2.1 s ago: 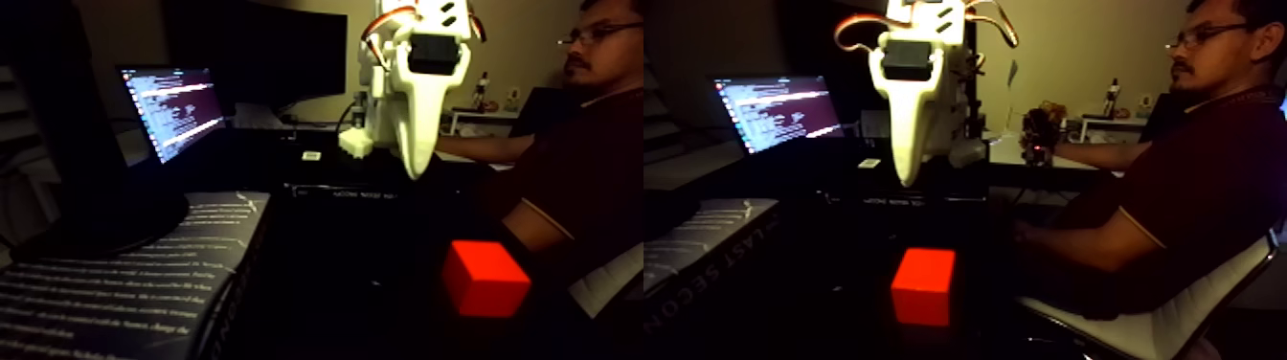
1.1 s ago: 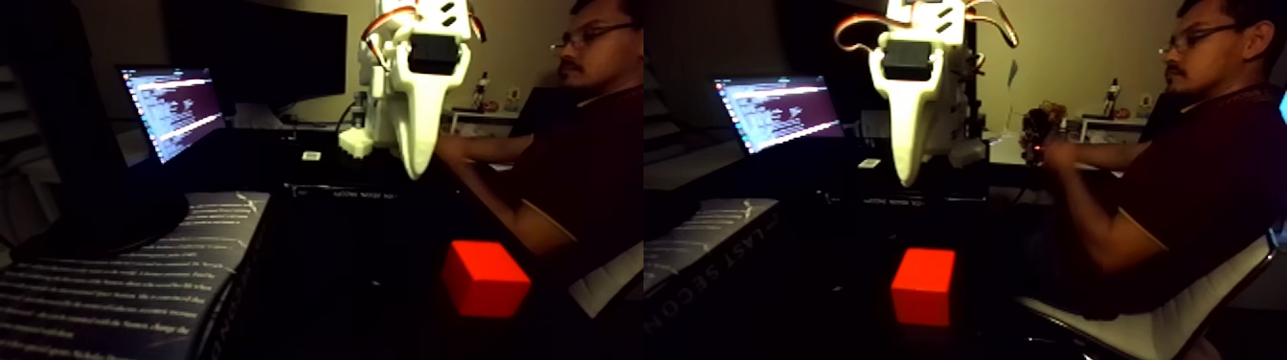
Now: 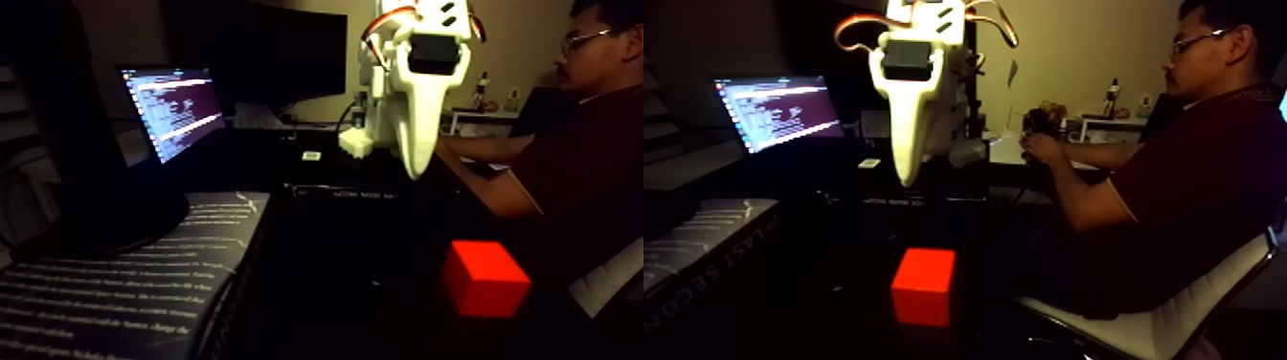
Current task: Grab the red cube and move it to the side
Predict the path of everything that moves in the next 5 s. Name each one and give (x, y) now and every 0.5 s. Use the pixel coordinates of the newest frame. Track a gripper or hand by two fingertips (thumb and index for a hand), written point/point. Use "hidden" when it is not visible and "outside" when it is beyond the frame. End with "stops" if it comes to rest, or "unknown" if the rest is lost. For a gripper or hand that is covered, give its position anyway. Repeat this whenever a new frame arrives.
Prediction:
white robot gripper: (416, 177)/(414, 169) (416, 177)/(414, 169) (416, 177)/(414, 169) (416, 177)/(414, 169) (418, 174)/(415, 167) (426, 160)/(421, 156) (431, 152)/(422, 154) (412, 177)/(410, 169) (371, 194)/(372, 182) (412, 204)/(403, 191) (468, 236)/(429, 211)
human hand on the left: (1034, 139)/(1021, 137) (1034, 139)/(1021, 137) (1034, 139)/(1021, 135) (1034, 139)/(1021, 135) (1034, 136)/(1022, 132) (1038, 122)/(1026, 120) (1040, 112)/(1028, 110) stops

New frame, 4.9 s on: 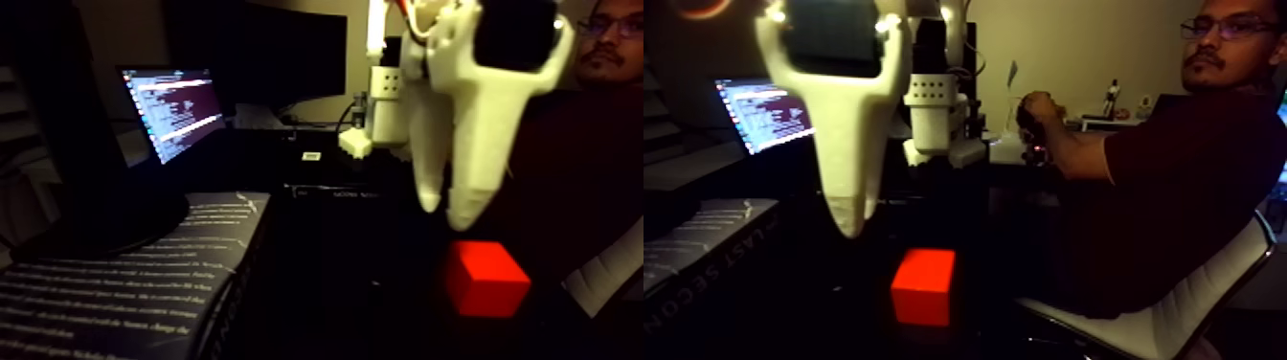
white robot gripper: (460, 229)/(430, 209) (497, 261)/(422, 219) (459, 259)/(410, 215) (410, 253)/(396, 209) (424, 280)/(396, 216) (462, 288)/(409, 220) (506, 292)/(426, 224) (551, 296)/(442, 227) (548, 294)/(450, 224) (534, 300)/(453, 226) (527, 315)/(454, 232)

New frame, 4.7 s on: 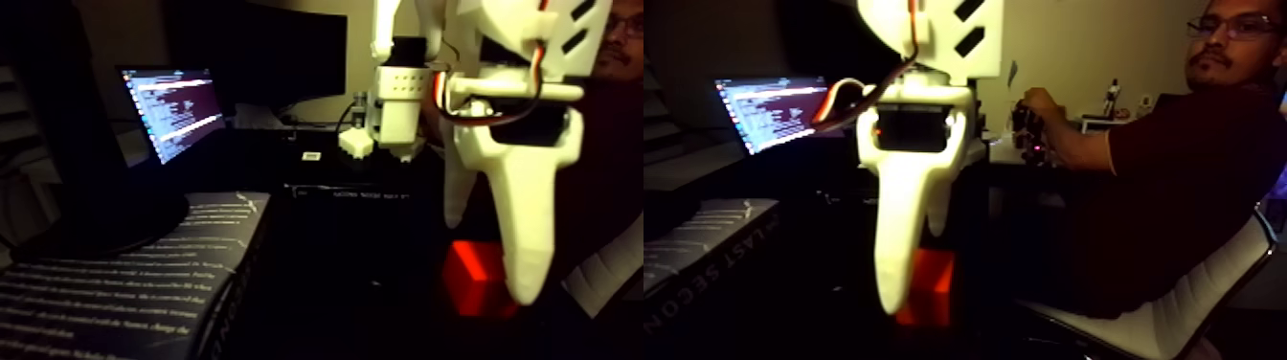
red cube: (487, 278) (487, 278) (487, 278) (487, 278) (487, 278) (487, 278) (487, 278) (482, 271) (478, 265) (482, 255) (492, 196)
white robot gripper: (525, 304)/(453, 227) (529, 322)/(455, 235) (532, 340)/(458, 244) (527, 345)/(456, 245) (525, 347)/(455, 245) (542, 350)/(461, 244) (561, 352)/(469, 241) (528, 325)/(467, 245) (492, 295)/(465, 249) (493, 279)/(469, 241) (513, 210)/(474, 183)

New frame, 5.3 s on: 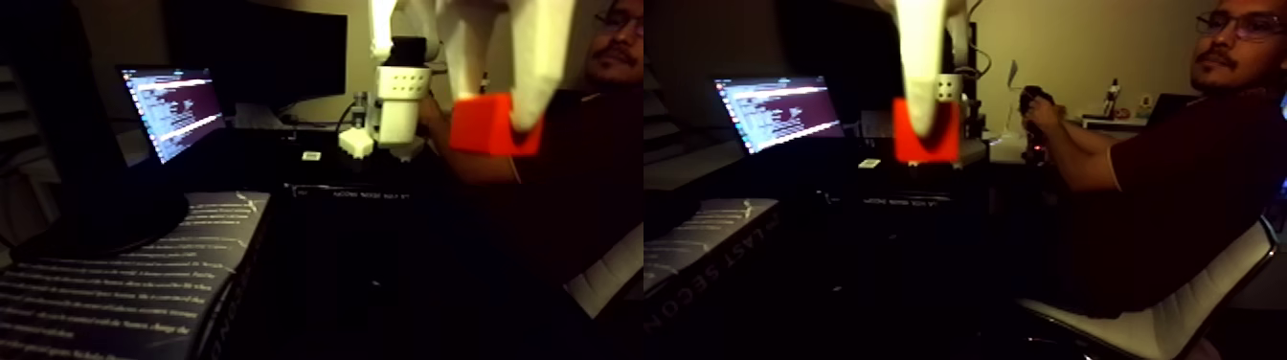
red cube: (495, 125) (375, 122) (294, 151) (261, 172) (224, 188) (210, 198) (203, 200) stops
white robot gripper: (523, 129)/(471, 117) (375, 127)/(374, 116) (280, 156)/(311, 141) (234, 181)/(277, 161) (186, 199)/(242, 175) (168, 206)/(228, 182) (161, 209)/(223, 184) (174, 218)/(232, 190) (201, 220)/(248, 191) (237, 203)/(266, 174) (278, 188)/(291, 162)

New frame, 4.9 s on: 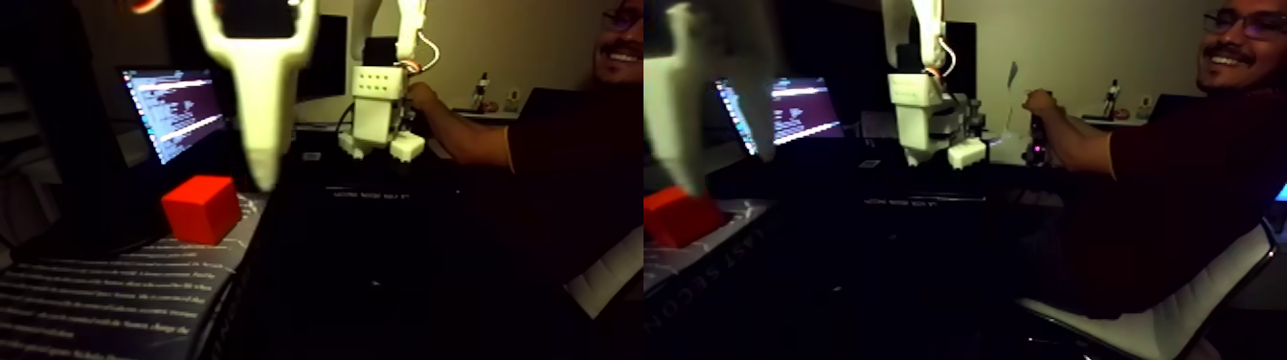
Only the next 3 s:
white robot gripper: (265, 189)/(280, 161) (330, 186)/(338, 165) (395, 183)/(396, 169) (432, 181)/(429, 171) (428, 180)/(425, 171) stops
human hand on the left: (1040, 105)/(1028, 103) (1037, 118)/(1024, 116) (1033, 131)/(1021, 129) (1032, 139)/(1020, 137) outside outside (953, 161)/(939, 157)

